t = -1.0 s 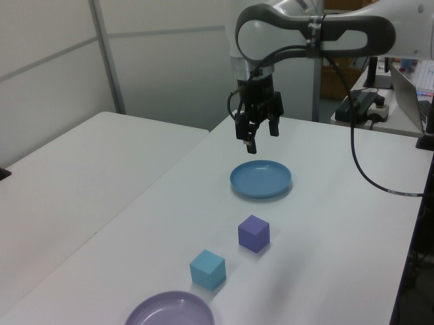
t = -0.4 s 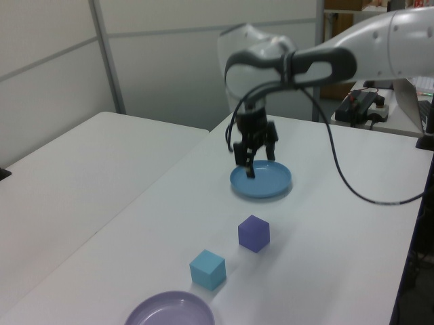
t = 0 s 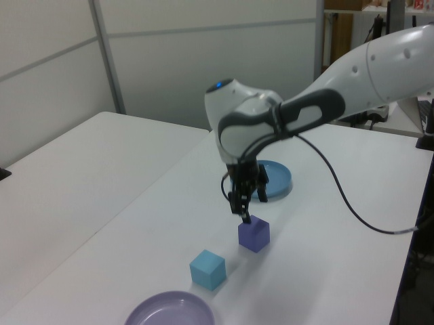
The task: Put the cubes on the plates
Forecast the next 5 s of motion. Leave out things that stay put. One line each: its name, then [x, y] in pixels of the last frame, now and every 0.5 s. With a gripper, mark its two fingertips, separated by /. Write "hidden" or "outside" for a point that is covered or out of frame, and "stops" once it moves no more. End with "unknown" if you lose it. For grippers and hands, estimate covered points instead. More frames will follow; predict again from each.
purple cube: [254, 234] [256, 233] [256, 228] [217, 213] [177, 286] [167, 311] [165, 316] stops
gripper: [264, 202]/[249, 222] [268, 220]/[254, 242] [266, 224]/[256, 239] [229, 201]/[216, 214] [187, 278]/[170, 299] [179, 301]/[164, 323] [175, 295]/outside [199, 242]/[174, 272] [226, 241]/[206, 269] [226, 235]/[206, 263] [227, 237]/[207, 264]

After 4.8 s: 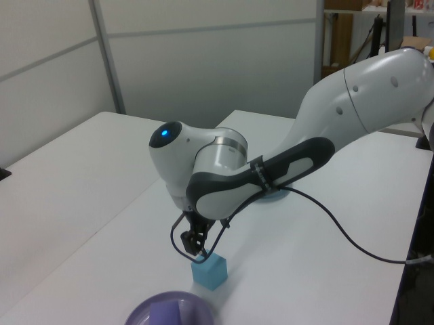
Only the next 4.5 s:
light blue cube: [209, 270] [209, 270] [210, 268] [222, 228] [249, 175] [262, 168] [259, 171] stops
gripper: [225, 228]/[205, 255] [223, 246]/[203, 274] [224, 254]/[206, 281] [226, 237]/[212, 252] [270, 159]/[260, 169] [271, 164]/[262, 174] [270, 155]/[255, 170] [281, 116]/[262, 130] [279, 125]/[256, 141] [277, 134]/[255, 152]

